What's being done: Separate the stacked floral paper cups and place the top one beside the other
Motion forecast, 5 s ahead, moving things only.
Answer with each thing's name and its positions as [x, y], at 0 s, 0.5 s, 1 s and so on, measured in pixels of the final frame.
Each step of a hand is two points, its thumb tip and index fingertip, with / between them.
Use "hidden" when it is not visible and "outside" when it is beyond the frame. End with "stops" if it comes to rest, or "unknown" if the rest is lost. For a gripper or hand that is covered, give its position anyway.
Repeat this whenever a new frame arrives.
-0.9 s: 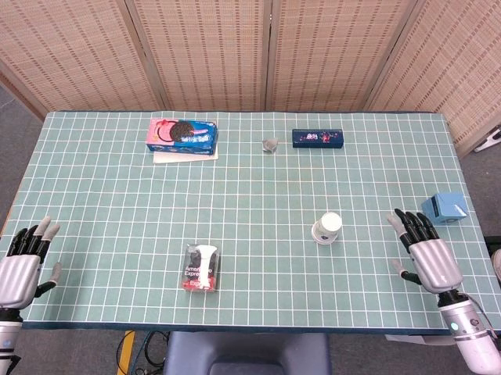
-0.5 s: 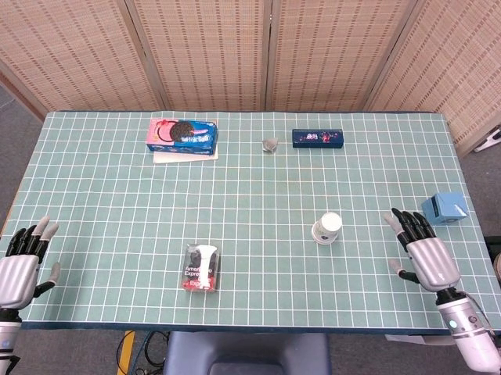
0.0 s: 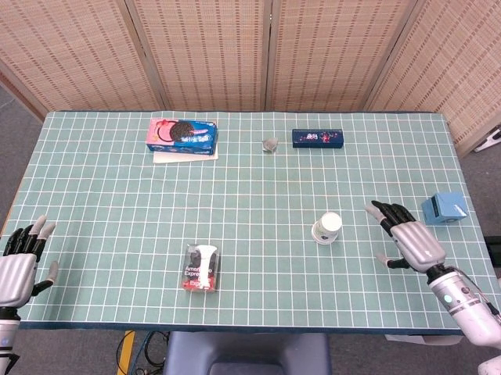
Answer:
white floral paper cup: [327, 227] [327, 227] [327, 227] [327, 227] [327, 227] [327, 227] [327, 226] [326, 223] [330, 218] [346, 216] [364, 217]
right robot hand: [377, 255]/[366, 206] [355, 236]/[341, 202] [344, 236]/[330, 206] [341, 237]/[327, 208] [339, 236]/[326, 207] [337, 234]/[326, 208] [335, 233]/[324, 209] [335, 229]/[323, 207] [341, 225]/[329, 201] [357, 224]/[346, 199] [375, 225]/[366, 200]

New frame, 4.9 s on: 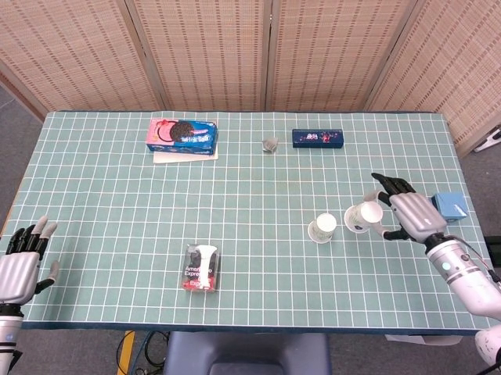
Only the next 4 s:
white floral paper cup: [363, 216] [368, 220] [365, 224] [360, 227] stops
right robot hand: [374, 225]/[365, 199] [379, 227]/[369, 203] [375, 230]/[366, 208] [370, 233]/[360, 211] [367, 233]/[356, 212] [368, 236]/[357, 205] [369, 239]/[357, 197] [394, 246]/[383, 199] [422, 254]/[422, 206]

